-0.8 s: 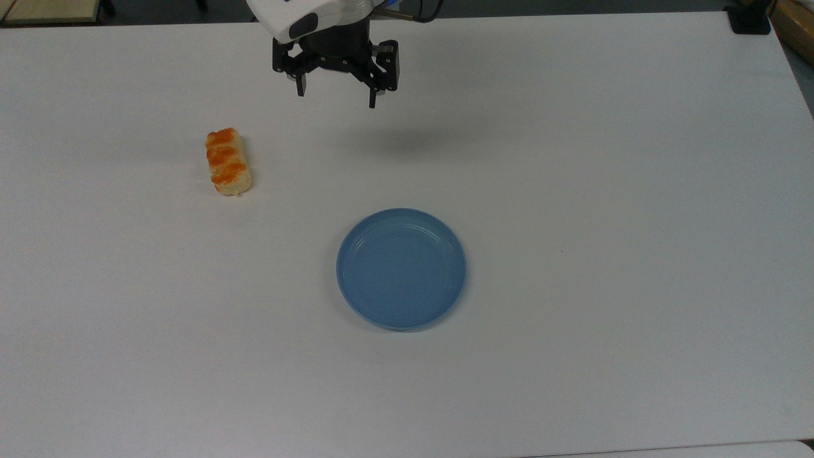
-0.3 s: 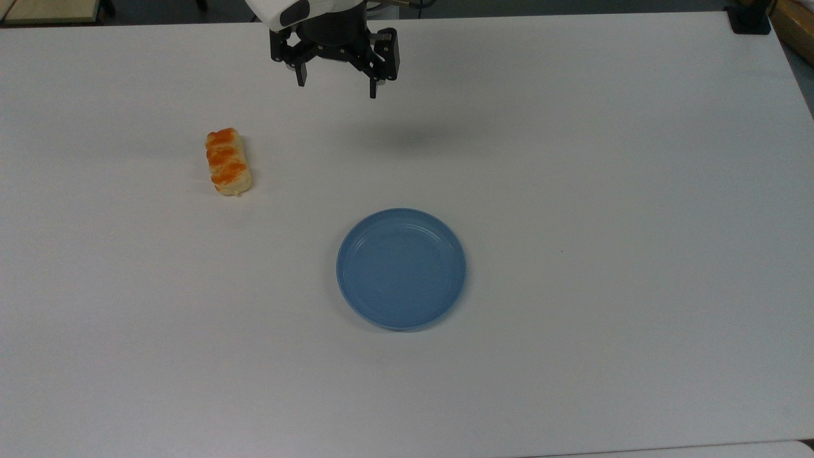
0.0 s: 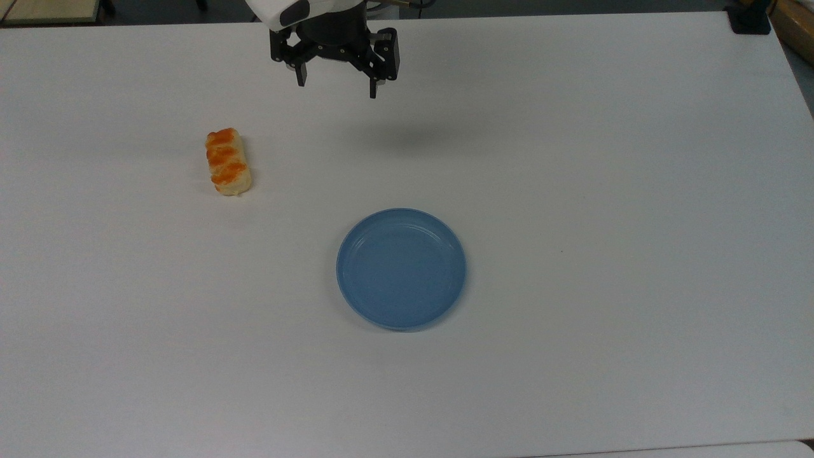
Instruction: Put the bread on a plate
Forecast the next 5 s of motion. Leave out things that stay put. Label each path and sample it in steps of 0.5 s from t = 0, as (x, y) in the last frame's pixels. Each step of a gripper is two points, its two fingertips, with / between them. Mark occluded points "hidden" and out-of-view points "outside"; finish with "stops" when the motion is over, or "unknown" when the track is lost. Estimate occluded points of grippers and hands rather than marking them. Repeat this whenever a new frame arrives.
toasted bread roll: (229, 162) (229, 162) (229, 162) (229, 162) (229, 162) (227, 162) (214, 147) (236, 147) (318, 187) (377, 226) (398, 248)
gripper: (306, 83)/(371, 93) (302, 88)/(367, 93) (250, 110)/(311, 112) (206, 128)/(266, 131) (210, 167)/(264, 169) (220, 180)/(247, 180) (202, 160)/(228, 160) (225, 159)/(254, 160) (324, 195)/(353, 198) (363, 238)/(392, 243) (384, 267)/(414, 274)

